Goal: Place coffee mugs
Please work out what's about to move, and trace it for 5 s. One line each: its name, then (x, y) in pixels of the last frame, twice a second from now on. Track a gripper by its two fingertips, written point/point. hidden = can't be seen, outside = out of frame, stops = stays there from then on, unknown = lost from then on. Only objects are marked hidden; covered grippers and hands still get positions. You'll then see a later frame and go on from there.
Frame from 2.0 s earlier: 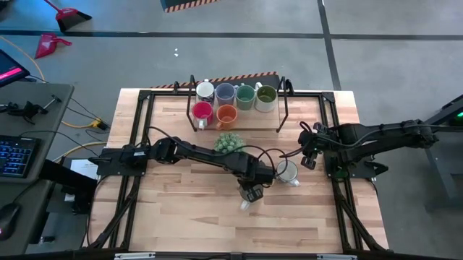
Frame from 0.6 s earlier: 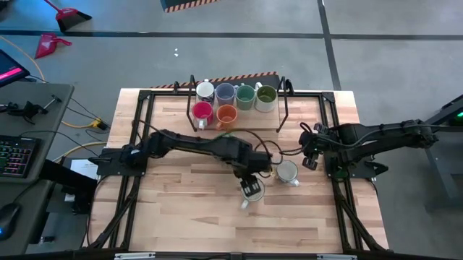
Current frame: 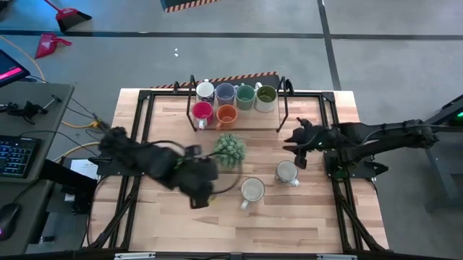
yellow mug with white interior: (252, 191) (252, 191) (252, 191) (252, 191) (252, 191) (252, 191) (252, 191) (252, 191) (252, 191) (252, 188) (258, 171)
robot's left gripper: (211, 171)/(212, 181) (181, 185)/(184, 195) (209, 190)/(211, 199) (220, 179)/(221, 187) (200, 189)/(199, 198) (186, 187)/(185, 196) (187, 183)/(187, 192) (188, 182)/(188, 191) (190, 178)/(190, 187) stops
robot's right gripper: (284, 147)/(285, 142) (285, 131)/(284, 124) (295, 113)/(295, 106) (283, 134)/(283, 127) (264, 150)/(264, 144) (251, 163)/(251, 157) (254, 180)/(252, 174) (249, 184)/(248, 178) (251, 184)/(251, 179) (246, 179)/(246, 179) (255, 163)/(255, 163)

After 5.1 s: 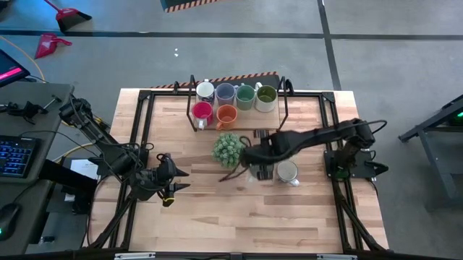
yellow mug with white interior: (260, 165) (264, 141) (268, 120) (270, 118) (271, 117) stops
robot's right gripper: (256, 154)/(256, 154) (259, 122)/(259, 122) (263, 112)/(263, 112) (265, 111)/(265, 111) (266, 110)/(266, 110) (267, 110)/(267, 110) stops

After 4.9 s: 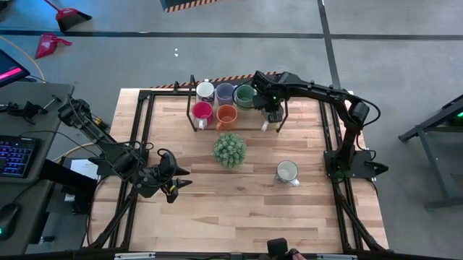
robot's left gripper: (190, 174)/(192, 182) (190, 174)/(192, 182) (190, 174)/(192, 182) (190, 174)/(192, 182) (190, 174)/(192, 182) (190, 174)/(192, 182) (190, 174)/(192, 182) (190, 174)/(192, 182) (189, 174)/(191, 181) (192, 177)/(193, 185) (190, 183)/(190, 192)
robot's right gripper: (268, 108)/(267, 106) (269, 107)/(268, 104) (268, 105)/(268, 102) (268, 106)/(267, 103) (269, 105)/(269, 102) (270, 106)/(269, 99) (269, 106)/(268, 97) (267, 101)/(266, 93) (271, 106)/(272, 98) (264, 123)/(265, 117) (265, 144)/(268, 137)

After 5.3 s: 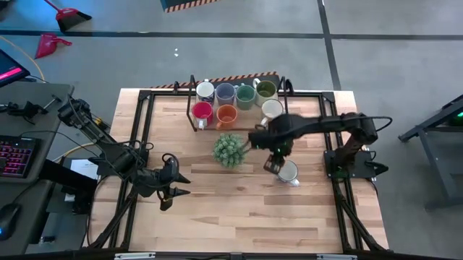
white patterned mug: (287, 173) (287, 173) (285, 171) (279, 164) (273, 157) (264, 139) (254, 126) (251, 121) (249, 118) stops
robot's right gripper: (278, 162)/(282, 154) (281, 181)/(285, 173) (276, 184)/(282, 177) (273, 181)/(275, 179) (265, 167)/(265, 167) (253, 140)/(253, 140) (243, 127)/(243, 127) (241, 120)/(241, 120) stops

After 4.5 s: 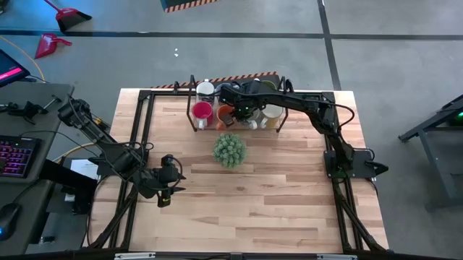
robot's right gripper: (240, 118)/(240, 118) (240, 117)/(240, 117) (240, 120)/(240, 120) (240, 120)/(240, 120) (239, 119)/(240, 119) (240, 119)/(242, 118) (240, 118)/(243, 117) (238, 120)/(243, 118) (239, 117)/(243, 114) (240, 122)/(243, 118) (270, 140)/(273, 135)

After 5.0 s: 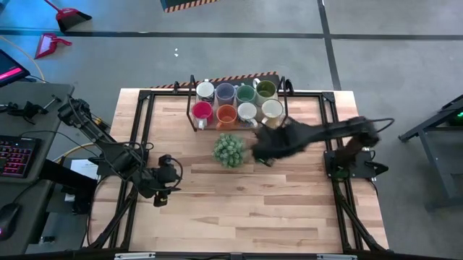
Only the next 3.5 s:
robot's left gripper: (182, 180)/(181, 189) (183, 162)/(184, 170) (176, 152)/(175, 159) stops
robot's right gripper: (270, 140)/(273, 135) (283, 161)/(285, 156) (296, 162)/(296, 158) (298, 165)/(298, 162) (300, 170)/(299, 168) stops

